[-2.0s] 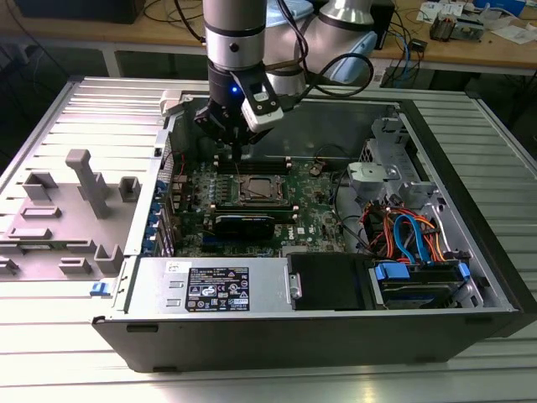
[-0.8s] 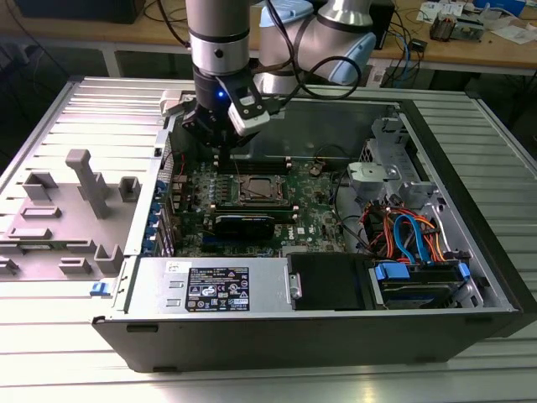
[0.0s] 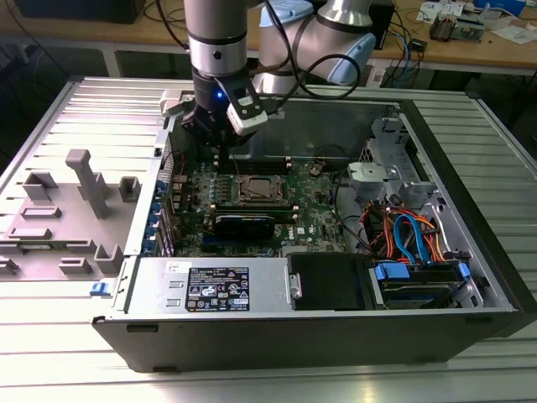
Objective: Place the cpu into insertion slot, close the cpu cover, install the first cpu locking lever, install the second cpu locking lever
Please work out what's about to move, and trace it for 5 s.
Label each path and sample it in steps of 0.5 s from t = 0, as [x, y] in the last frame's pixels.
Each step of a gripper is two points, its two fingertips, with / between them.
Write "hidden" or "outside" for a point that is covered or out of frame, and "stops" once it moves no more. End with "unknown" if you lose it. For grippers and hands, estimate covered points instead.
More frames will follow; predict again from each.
metal cpu locking lever: [237, 166] [237, 166] [237, 166] [237, 166] [237, 166] [237, 166] [237, 166] [237, 166] [238, 166] [242, 165] [251, 166]
gripper: [225, 161]/[224, 161] [225, 160]/[225, 160] [225, 158]/[225, 158] [225, 158]/[225, 158] [225, 158]/[225, 158] [225, 157]/[225, 157] [225, 155]/[225, 155] [226, 155]/[226, 155] [231, 155]/[231, 155] [239, 155]/[238, 155] [244, 156]/[244, 156]

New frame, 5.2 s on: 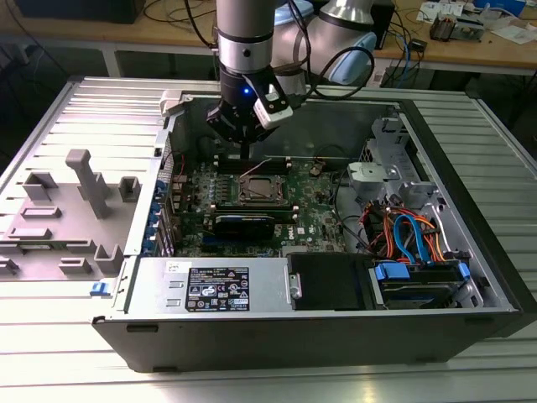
gripper: [245, 157]/[245, 157] [246, 157]/[245, 157] [246, 158]/[245, 158] [246, 158]/[245, 158] [246, 158]/[246, 158] [250, 159]/[249, 159] [253, 161]/[253, 161] stops

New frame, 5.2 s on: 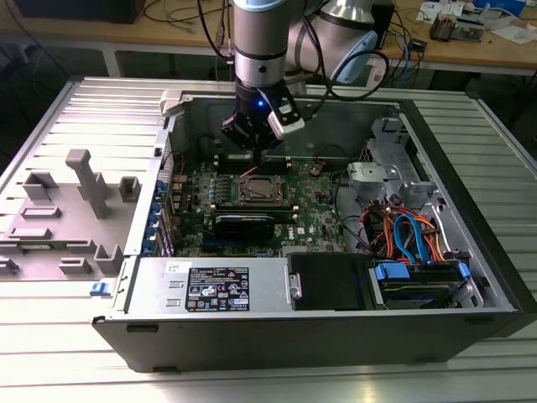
gripper: [257, 162]/[256, 162] [258, 163]/[258, 163] [260, 163]/[259, 163] [262, 164]/[262, 164] [266, 166]/[265, 166] [268, 170]/[267, 170] [270, 174]/[270, 174] stops

